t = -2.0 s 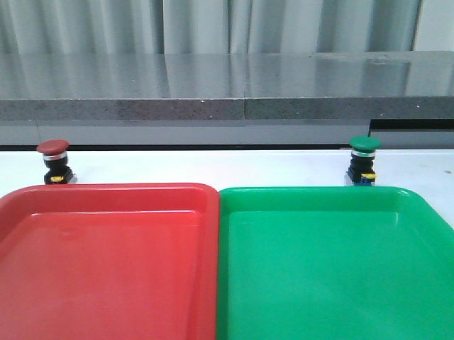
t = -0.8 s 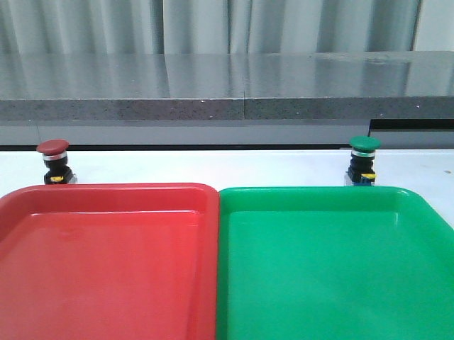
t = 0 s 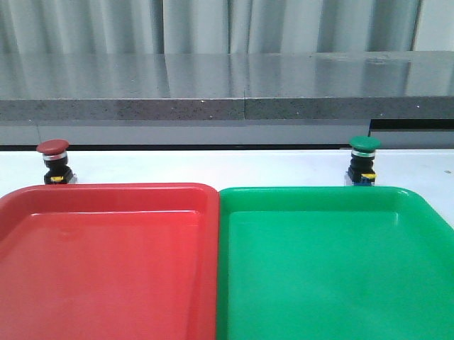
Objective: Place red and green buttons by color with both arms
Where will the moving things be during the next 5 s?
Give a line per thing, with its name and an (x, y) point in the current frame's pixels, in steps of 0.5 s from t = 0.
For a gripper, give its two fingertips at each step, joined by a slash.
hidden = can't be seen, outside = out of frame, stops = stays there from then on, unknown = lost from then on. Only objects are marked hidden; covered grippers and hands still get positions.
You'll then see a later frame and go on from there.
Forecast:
red push button: (57, 165) (57, 165) (57, 165) (57, 165) (57, 165) (57, 165) (57, 165) (57, 164) (56, 162) (54, 127) (61, 125)
robot's left gripper: outside outside outside outside/(42, 94) (32, 142)/(76, 138) (41, 166)/(84, 163) (47, 163)/(89, 161) (51, 165)/(82, 164) (55, 166)/(78, 165) (49, 113)/(73, 111) (63, 109)/(88, 105)

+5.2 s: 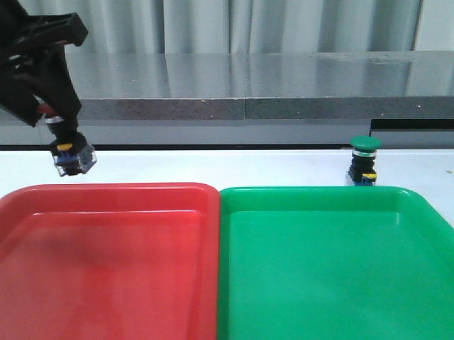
red push button: (67, 139) (67, 181) (72, 204) (73, 212) stops
robot's left gripper: (60, 134)/(87, 130) (56, 175)/(85, 170) (64, 199)/(92, 195) (64, 206)/(95, 202) (58, 206)/(102, 200) (48, 140)/(93, 131) outside outside stops

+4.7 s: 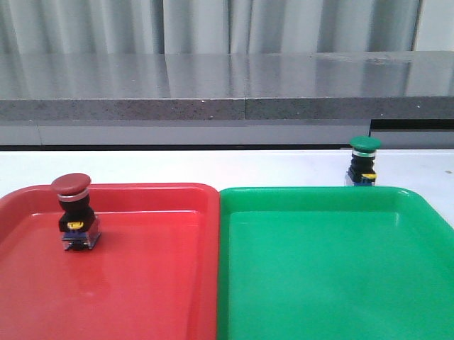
robot's right gripper: outside outside outside outside outside outside outside outside outside outside (358, 94)/(409, 98)

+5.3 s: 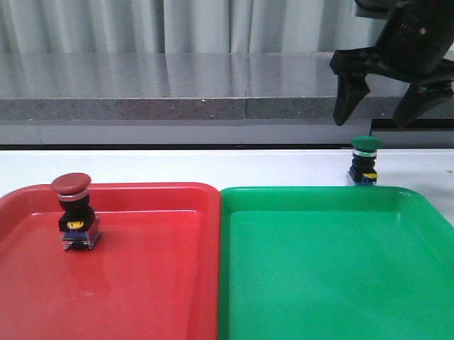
green push button: (363, 163) (361, 140) (360, 118) (359, 115) (358, 181) (353, 203) (350, 209) stops
robot's right gripper: (342, 128)/(388, 130) (340, 160)/(378, 162) (345, 136)/(369, 138) (333, 100)/(360, 102) (333, 170)/(364, 171) (326, 198)/(355, 200) (317, 203)/(359, 207) (322, 133)/(368, 137) (393, 46)/(445, 48) outside outside

